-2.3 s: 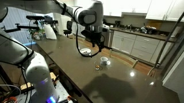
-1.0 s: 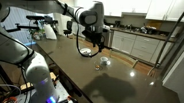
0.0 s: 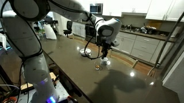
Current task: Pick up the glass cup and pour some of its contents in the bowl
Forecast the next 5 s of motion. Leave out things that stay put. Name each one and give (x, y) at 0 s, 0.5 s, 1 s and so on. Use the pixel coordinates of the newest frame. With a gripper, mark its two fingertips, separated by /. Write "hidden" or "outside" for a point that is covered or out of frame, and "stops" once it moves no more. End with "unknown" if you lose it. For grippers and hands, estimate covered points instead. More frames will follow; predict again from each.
gripper: (102, 59)/(102, 53) (100, 60)/(103, 54) (100, 62)/(103, 56) (100, 64)/(105, 59) (102, 65)/(108, 62) (104, 64)/(110, 63) (103, 65)/(110, 64) (101, 66)/(107, 66) (100, 65)/(106, 64) (99, 64)/(105, 63) (96, 65)/(102, 64)

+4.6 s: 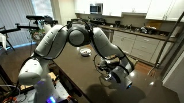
clear glass cup: (97, 65) (97, 65) (97, 65) (97, 65) (97, 65) (97, 65) (97, 65) (97, 65) (97, 65) (97, 64) (96, 61)
gripper: (98, 64)/(104, 63) (96, 65)/(102, 64) (94, 64)/(100, 63) (94, 64)/(99, 62) (93, 64)/(99, 63) (93, 64)/(98, 62) (92, 64)/(98, 62) (92, 63)/(96, 61) (92, 63)/(96, 61) (92, 63)/(96, 61) (92, 60)/(96, 58)

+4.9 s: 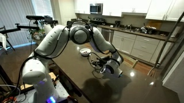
clear glass cup: (97, 62) (95, 58) (92, 56) (90, 53) (89, 52) (90, 52) (90, 52) (89, 51) (90, 51) stops
gripper: (92, 61)/(96, 59) (91, 58)/(95, 56) (88, 57)/(91, 54) (86, 56)/(89, 53) (86, 54)/(89, 51) (87, 54)/(90, 51) (87, 53)/(90, 51) (87, 53)/(90, 50) (88, 52)/(90, 49) (88, 51)/(90, 48) (87, 51)/(89, 47)

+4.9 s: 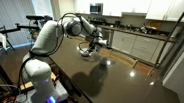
clear glass cup: (89, 50) (89, 50) (89, 50) (88, 50) (87, 50) (86, 50) stops

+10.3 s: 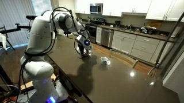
gripper: (87, 51)/(85, 46) (87, 49)/(85, 44) (88, 47)/(86, 43) (88, 47)/(86, 43) (88, 48)/(86, 44) (88, 48)/(86, 44) (88, 47)/(86, 43) (88, 45)/(85, 41) (87, 47)/(85, 43) (85, 49)/(84, 44) (85, 49)/(84, 44)

